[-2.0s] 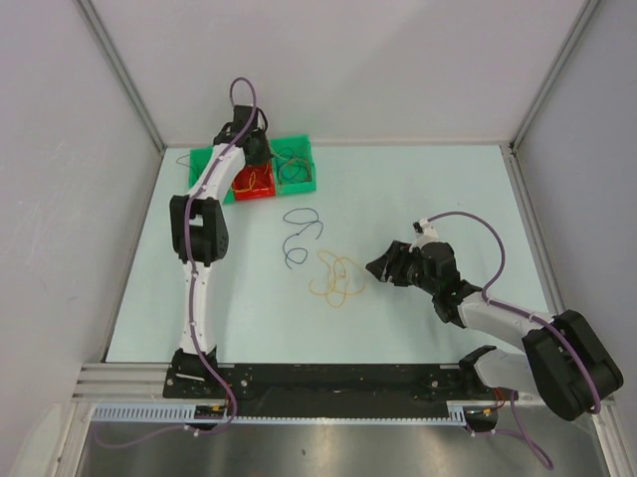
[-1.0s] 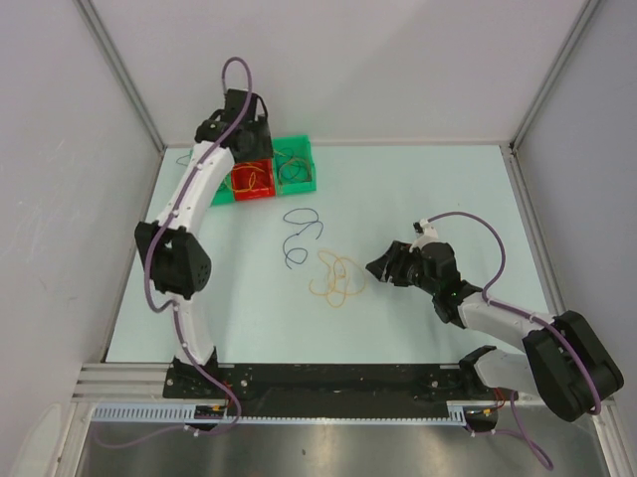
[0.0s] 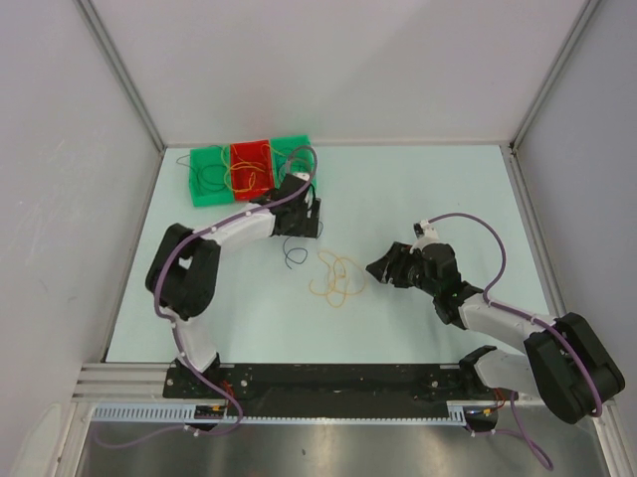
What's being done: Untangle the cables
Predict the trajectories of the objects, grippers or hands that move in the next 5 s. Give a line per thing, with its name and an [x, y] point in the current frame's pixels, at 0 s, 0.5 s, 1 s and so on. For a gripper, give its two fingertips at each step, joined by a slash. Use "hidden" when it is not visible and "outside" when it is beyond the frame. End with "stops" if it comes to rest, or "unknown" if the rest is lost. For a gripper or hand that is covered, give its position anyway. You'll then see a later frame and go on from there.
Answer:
dark blue cable: [301, 234] [302, 236] [303, 238] [303, 233] [287, 216] [227, 183] [210, 157] [205, 161] [204, 167] [205, 173] [206, 175]
robot's left gripper: [285, 230]/[312, 232] [294, 231]/[311, 233] [304, 228]/[304, 228] [302, 219]/[302, 219] [283, 193]/[283, 193] [207, 159]/[207, 159] [184, 136]/[184, 136] [180, 136]/[180, 136] [188, 141]/[188, 141] [177, 143]/[206, 134] [188, 125]/[223, 118]

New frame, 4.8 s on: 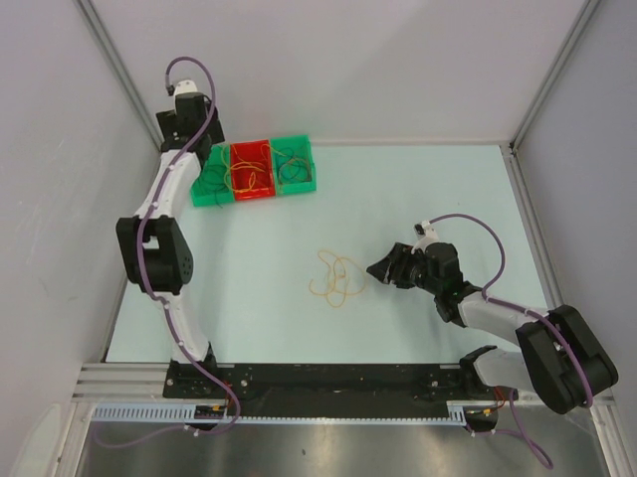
yellow cable: [337, 278] [337, 278] [337, 278] [337, 278] [337, 278] [337, 278] [337, 279] [329, 273] [316, 262] [312, 255] [313, 254]
robot's left gripper: [178, 141]/[209, 133] [221, 124]/[258, 121] [256, 192]/[290, 196] [285, 259]/[314, 263] [307, 271]/[329, 271] [316, 279]/[331, 279] [325, 281]/[326, 282] [324, 261]/[324, 261] [301, 221]/[301, 221] [302, 237]/[302, 237] [303, 244]/[303, 244]
robot's right gripper: [368, 268]/[382, 271] [368, 268]/[382, 271] [369, 268]/[382, 270] [370, 266]/[384, 269] [371, 265]/[385, 268] [371, 266]/[385, 269] [371, 266]/[385, 269] [371, 266]/[385, 269] [369, 268]/[382, 270] [349, 251]/[362, 249] [321, 255]/[335, 256]

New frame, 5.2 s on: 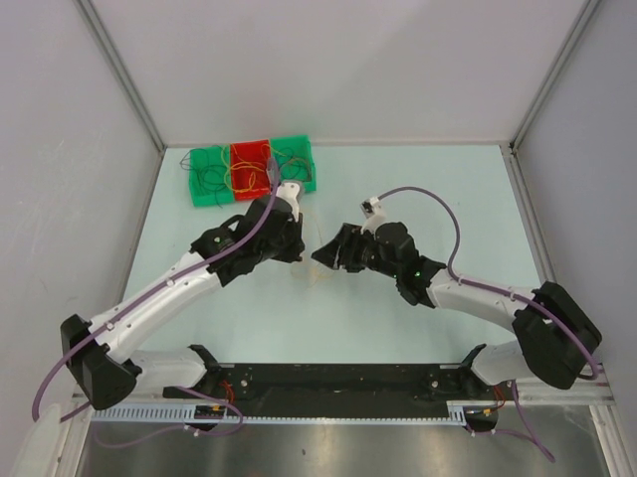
yellow cable: [313, 254] [310, 250] [295, 245] [280, 239] [271, 233] [283, 226] [240, 180] [227, 155] [198, 145] [206, 150] [212, 158]
robot's left gripper: [303, 246]/[303, 246] [294, 247]/[294, 247] [277, 249]/[277, 249] [255, 236]/[255, 236] [248, 204]/[248, 204] [253, 184]/[253, 184] [214, 142]/[214, 142] [178, 97]/[178, 97] [163, 92]/[163, 92] [170, 103]/[170, 103] [173, 119]/[173, 119]
robot's right gripper: [313, 255]/[327, 256] [316, 249]/[316, 249] [338, 232]/[338, 232] [366, 240]/[366, 240] [374, 258]/[394, 254] [365, 278]/[385, 275] [360, 277]/[376, 276] [357, 277]/[372, 277] stops

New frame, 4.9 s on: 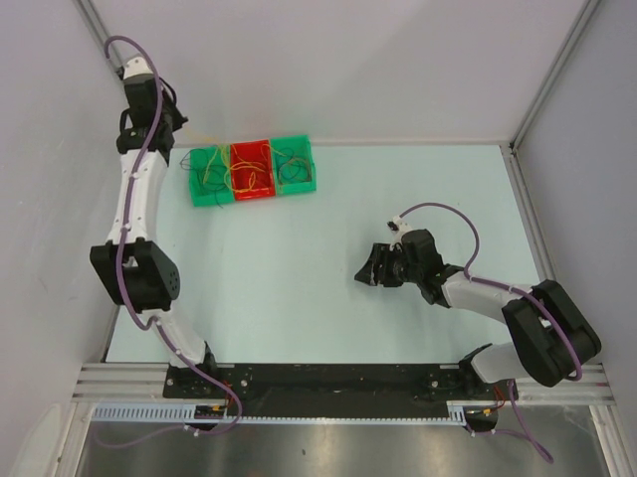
yellow cable: [212, 157] [213, 163] [217, 166] [219, 168] [221, 169] stops
robot's left gripper: [172, 115]/[172, 115] [183, 144]/[183, 144] [196, 158]/[196, 158] [211, 172]/[211, 172] [224, 174]/[224, 174] [223, 184]/[223, 184] [217, 190]/[224, 183] [201, 180]/[213, 167] [188, 193]/[209, 176] [182, 212]/[214, 199] [185, 251]/[216, 243]

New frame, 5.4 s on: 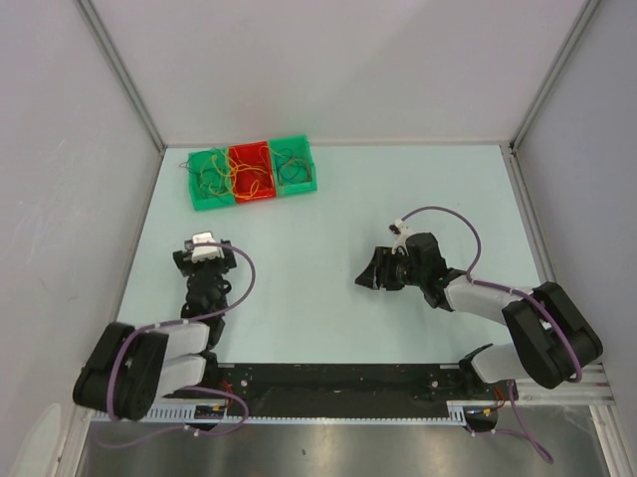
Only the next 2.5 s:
robot's right gripper: [356, 280]/[370, 280] [356, 280]/[370, 280] [362, 247]/[390, 247] [423, 232]/[458, 234] [428, 239]/[461, 237] [448, 235]/[480, 240]

